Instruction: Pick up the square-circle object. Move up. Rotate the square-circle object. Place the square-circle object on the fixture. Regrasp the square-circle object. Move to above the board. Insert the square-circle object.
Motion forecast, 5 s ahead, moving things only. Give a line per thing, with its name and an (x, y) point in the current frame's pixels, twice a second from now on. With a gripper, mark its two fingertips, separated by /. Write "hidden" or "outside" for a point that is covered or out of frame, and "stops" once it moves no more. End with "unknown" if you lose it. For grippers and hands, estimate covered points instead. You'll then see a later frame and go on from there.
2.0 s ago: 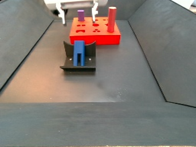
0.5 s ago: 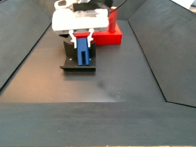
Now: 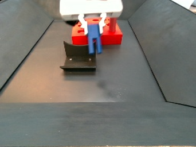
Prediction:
blue two-pronged square-circle object: (94, 38) (114, 20) (127, 6) (127, 5) (126, 4) (129, 4) stops
gripper: (90, 35)/(101, 34) (107, 17)/(120, 16) outside outside outside outside outside outside outside outside outside

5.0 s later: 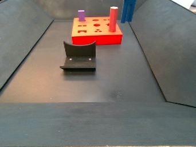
blue two-pronged square-circle object: (129, 4) (129, 4) (129, 6) (128, 19) (125, 34) (123, 47) (122, 50) stops
gripper: outside outside outside (133, 17)/(121, 17) (129, 33)/(119, 33) (127, 45)/(117, 45) (130, 48)/(112, 48) (132, 48)/(110, 48) (132, 48)/(110, 48) (132, 47)/(110, 47) (135, 35)/(112, 35)

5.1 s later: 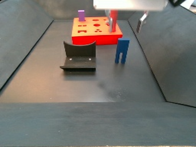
gripper: (136, 32)/(112, 31) (136, 29)/(114, 31) (133, 27)/(116, 33) (130, 26)/(120, 34) (126, 26)/(124, 35) (122, 25)/(128, 35) (118, 26)/(133, 35) (115, 27)/(136, 34) (113, 28)/(137, 32) (113, 29)/(137, 31) (113, 34)/(137, 34)

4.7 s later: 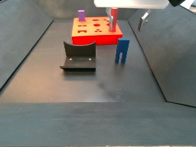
blue two-pronged square-circle object: (122, 50) (122, 50) (126, 47) (129, 43) (137, 30) (146, 14) (152, 3) hidden hidden hidden hidden
gripper: (113, 30)/(137, 30) (113, 39)/(136, 39) (112, 49)/(133, 49) (122, 45)/(132, 45) (130, 31)/(141, 31) (139, 14)/(151, 13) outside outside outside outside outside

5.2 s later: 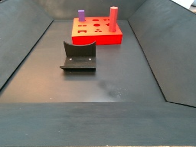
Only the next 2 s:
blue two-pronged square-circle object: hidden (107, 0) (107, 5) (107, 8) (108, 10)
gripper: outside outside (104, 3)/(110, 2) (104, 7)/(110, 7) (104, 9)/(111, 9)

